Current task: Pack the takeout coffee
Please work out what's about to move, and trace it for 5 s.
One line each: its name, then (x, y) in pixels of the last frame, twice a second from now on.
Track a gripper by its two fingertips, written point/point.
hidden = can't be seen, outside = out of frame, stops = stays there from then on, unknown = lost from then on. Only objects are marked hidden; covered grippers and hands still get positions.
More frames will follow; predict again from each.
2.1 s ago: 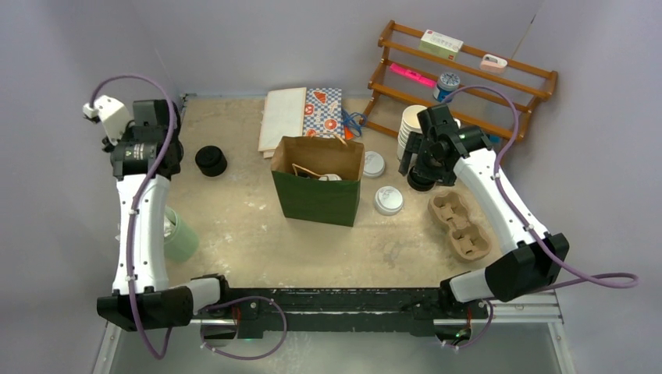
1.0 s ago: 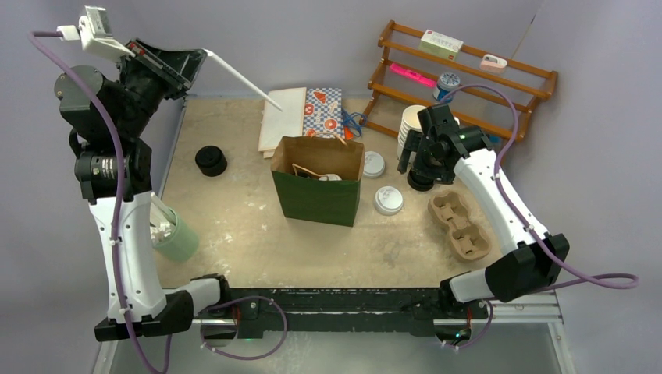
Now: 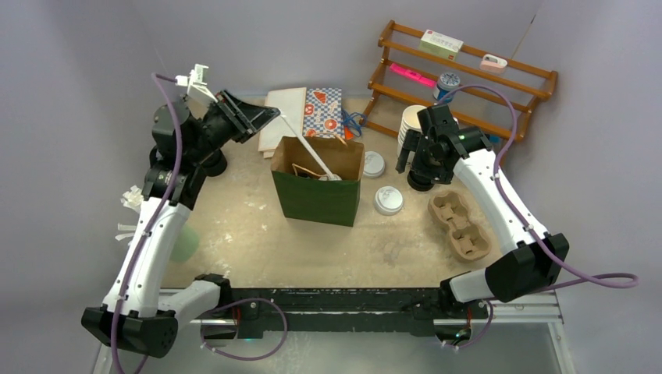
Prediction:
robot's left gripper: (274, 112)/(278, 109) (211, 120)/(233, 110) (160, 176)/(172, 169) (147, 192)/(155, 188) (150, 186)/(156, 183) (149, 193)/(156, 190) (144, 186)/(155, 180) (149, 195)/(157, 191) (148, 197)/(155, 194) (145, 186)/(146, 185) (125, 116)/(126, 115)

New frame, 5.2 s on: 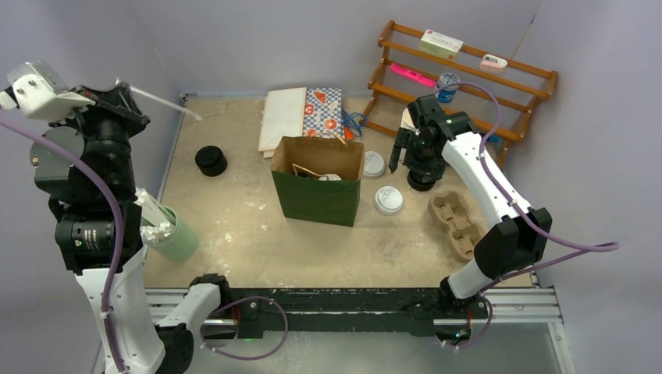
white wrapped straw: (159, 100) (249, 104) (276, 137) (309, 157) hidden hidden hidden hidden hidden hidden hidden
robot's left gripper: (123, 82)/(124, 81) (210, 73)/(211, 72) (239, 109)/(239, 108) (292, 139)/(299, 137) (258, 114)/(285, 114) (225, 161)/(255, 159) (222, 190)/(251, 185) (214, 190)/(242, 187) (224, 179)/(251, 180) stops
robot's right gripper: (394, 171)/(422, 179) (394, 164)/(422, 174) (399, 157)/(428, 168) (403, 153)/(432, 165) (406, 146)/(435, 161) (429, 170)/(456, 180) (406, 181)/(435, 184) (420, 175)/(449, 178) (423, 170)/(451, 172) stops

